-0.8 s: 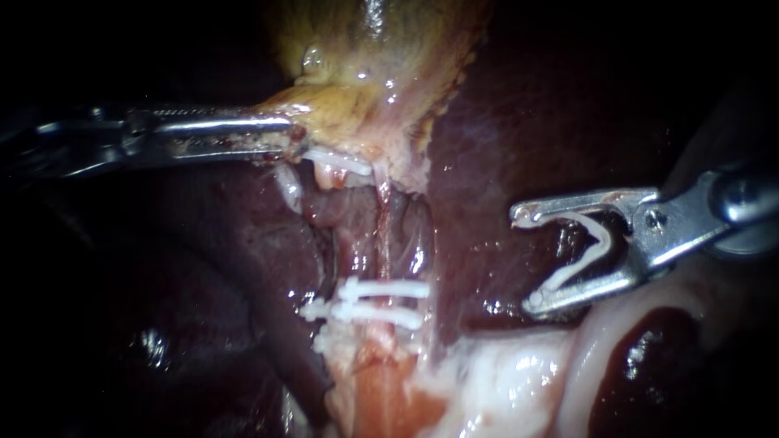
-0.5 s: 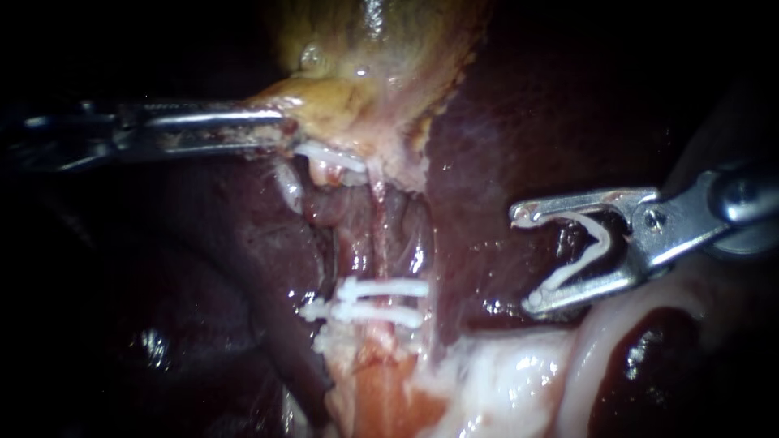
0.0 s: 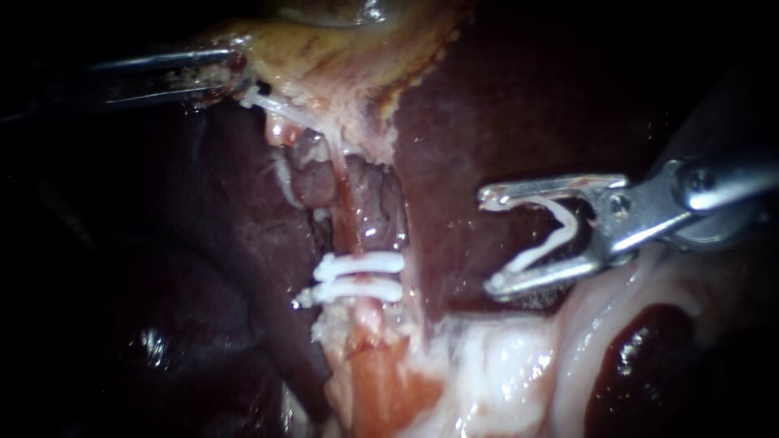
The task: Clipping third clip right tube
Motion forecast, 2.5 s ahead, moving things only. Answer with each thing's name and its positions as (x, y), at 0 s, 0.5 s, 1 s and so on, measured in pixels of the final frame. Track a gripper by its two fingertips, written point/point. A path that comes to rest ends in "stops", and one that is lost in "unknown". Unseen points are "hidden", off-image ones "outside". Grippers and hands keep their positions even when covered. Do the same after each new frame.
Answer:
white polymer clip: (536, 238) (417, 184) (360, 194) (323, 199) (320, 194) (320, 187)
right gripper: (480, 197)/(487, 291) (377, 151)/(362, 226) (315, 160)/(301, 238) (274, 168)/(261, 243) (265, 177)/(258, 226) (260, 186)/(260, 206)

